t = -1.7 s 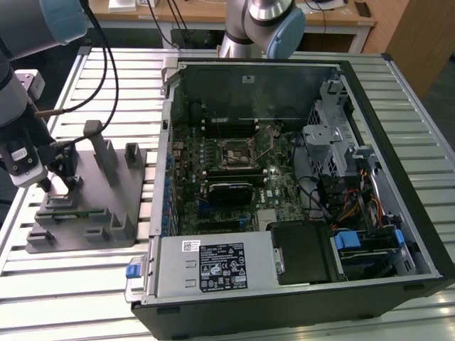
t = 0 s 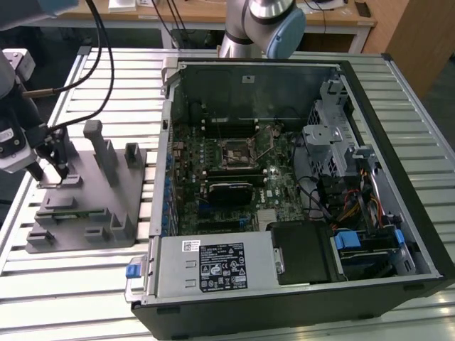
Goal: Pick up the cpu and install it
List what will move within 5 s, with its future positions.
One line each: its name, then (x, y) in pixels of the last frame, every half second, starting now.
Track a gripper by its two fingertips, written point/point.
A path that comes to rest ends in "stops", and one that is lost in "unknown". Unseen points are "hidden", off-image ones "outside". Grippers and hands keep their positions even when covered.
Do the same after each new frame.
square silver CPU: (51, 176) (47, 171) (44, 166) (40, 161) (36, 156) (32, 149) (27, 143) (23, 136) (18, 130) (13, 123) (9, 116)
gripper: (26, 204)/(0, 206) (23, 200)/outside (19, 197)/outside (16, 192)/outside (11, 187)/outside (7, 181)/outside (2, 175)/outside outside outside outside outside

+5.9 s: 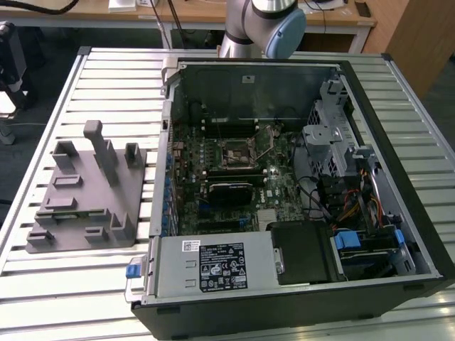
square silver CPU: (2, 104) (4, 102) (6, 100) (9, 98) (16, 98) (23, 97) (31, 97) (40, 97) (49, 97) (58, 97) (68, 97)
gripper: outside outside outside outside outside outside (6, 135)/outside (14, 135)/outside (27, 134)/outside (36, 134)/(4, 135) (47, 133)/(15, 135)

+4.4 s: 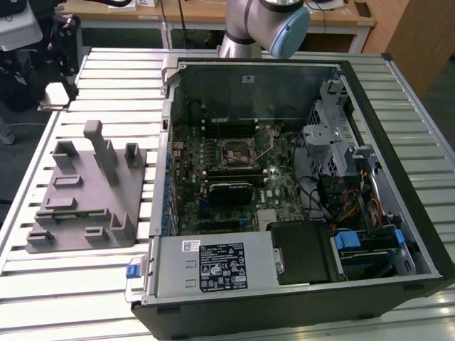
square silver CPU: (55, 97) (66, 97) (76, 97) (86, 97) (102, 97) (117, 97) (128, 97) (136, 97) (143, 95) (152, 93) (161, 92)
gripper: (34, 134)/(2, 135) (45, 133)/(13, 135) (57, 133)/(25, 134) (68, 132)/(36, 134) (82, 132)/(51, 133) (105, 131)/(74, 132) (116, 130)/(85, 131) (124, 129)/(93, 130) (131, 128)/(101, 130) (142, 127)/(112, 128) (153, 124)/(123, 125)

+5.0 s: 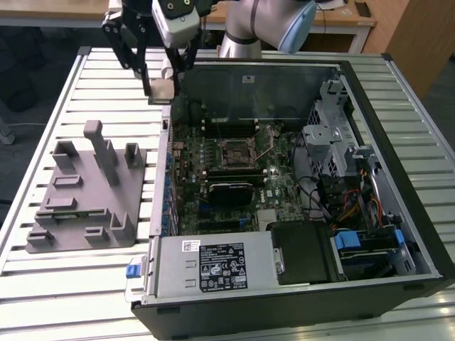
square silver CPU: (161, 92) (170, 90) (180, 88) (189, 86) (198, 85) (206, 83) (215, 82) (226, 81) (235, 80) (241, 80) (242, 80)
gripper: (153, 124)/(123, 125) (163, 121)/(134, 122) (173, 120)/(145, 121) (184, 118)/(156, 119) (193, 116)/(165, 117) (202, 115)/(175, 116) (213, 114)/(186, 114) (225, 112)/(198, 113) (236, 111)/(210, 111) (243, 110)/(217, 111) (245, 110)/(219, 110)

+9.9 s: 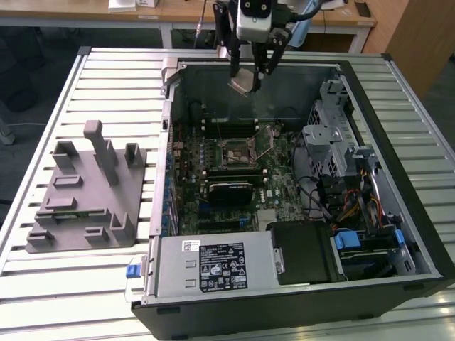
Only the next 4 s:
gripper: (248, 116)/(225, 107) (247, 117)/(226, 107) (247, 118)/(227, 107) (247, 119)/(228, 107) (247, 120)/(230, 107) (247, 121)/(231, 108) (246, 123)/(232, 108) (245, 124)/(234, 109) (244, 127)/(234, 111)

